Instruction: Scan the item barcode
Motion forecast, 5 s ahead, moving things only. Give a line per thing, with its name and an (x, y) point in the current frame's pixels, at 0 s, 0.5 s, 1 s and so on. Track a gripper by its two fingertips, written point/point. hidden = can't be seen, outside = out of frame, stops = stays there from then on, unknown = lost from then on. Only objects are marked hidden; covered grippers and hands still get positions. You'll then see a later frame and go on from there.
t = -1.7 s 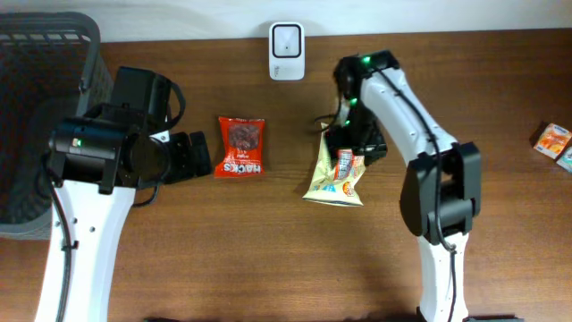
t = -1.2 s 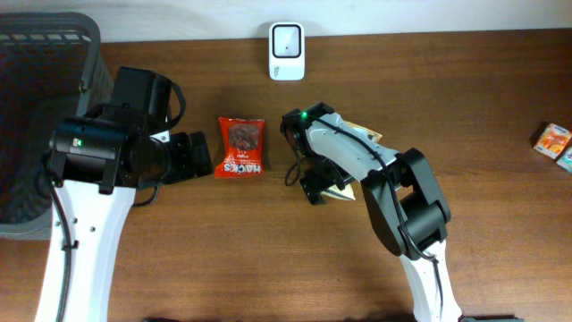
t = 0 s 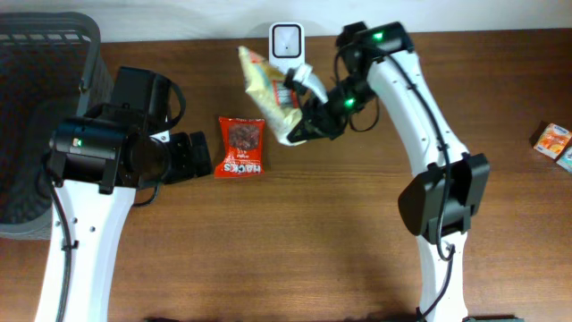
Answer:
yellow snack bag: (272, 96) (303, 91) (336, 97) (339, 137) (339, 137) (325, 121) (314, 118) (316, 113) (286, 62) (284, 46) (290, 39)
robot's right gripper: (292, 136)/(292, 136) (302, 121)/(302, 121) (332, 118)/(332, 118) (337, 112)/(375, 103) (345, 138)/(348, 107) (322, 121)/(322, 121) (310, 142)/(329, 125) (316, 126)/(317, 125) (297, 60)/(297, 60) (307, 56)/(307, 56) (293, 51)/(294, 51)

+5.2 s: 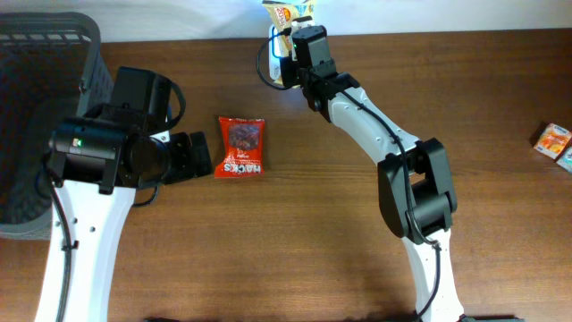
yellow snack bag: (292, 36) (528, 122) (542, 156) stops
red Hacks candy packet: (240, 147) (240, 147) (240, 147) (240, 147) (275, 148) (301, 146) (296, 139) (281, 136) (278, 143) (292, 140) (306, 137)
robot's right gripper: (295, 56)/(295, 56) (528, 116)/(528, 116) (518, 62)/(546, 94) (249, 129)/(277, 131) (262, 146)/(289, 145) (288, 150)/(311, 148) (314, 133)/(314, 133) (273, 136)/(273, 136) (272, 141)/(272, 141) (317, 96)/(317, 96) (308, 157)/(308, 156)

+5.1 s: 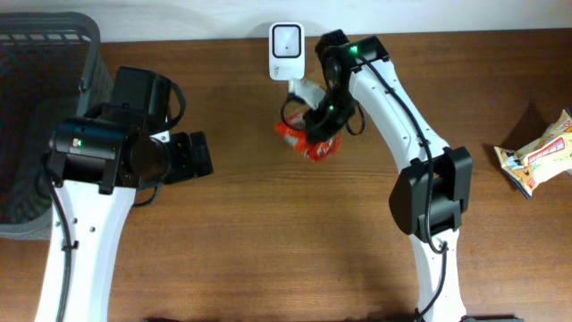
red Hacks candy packet: (308, 137) (301, 106) (293, 75) (285, 45) (546, 125) (551, 157) (556, 189) stops
robot's right gripper: (311, 141)/(311, 141) (425, 101)/(425, 101) (345, 62)/(345, 62) (292, 49)/(292, 49) (559, 126)/(560, 126) (546, 165)/outside (494, 131)/(532, 166) (406, 212)/(448, 230) (382, 216)/(424, 207) (392, 195)/(437, 185) (404, 194)/(451, 192)

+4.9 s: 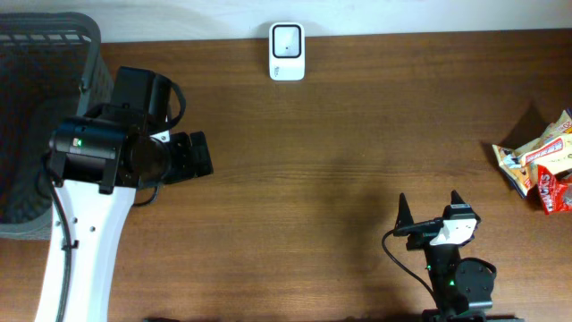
robot's left gripper: (150, 174)/(204, 160) (150, 174)/(204, 160) (152, 161)/(206, 150) (161, 215)/(212, 228) (147, 190)/(200, 197) (140, 205)/(188, 201) stops

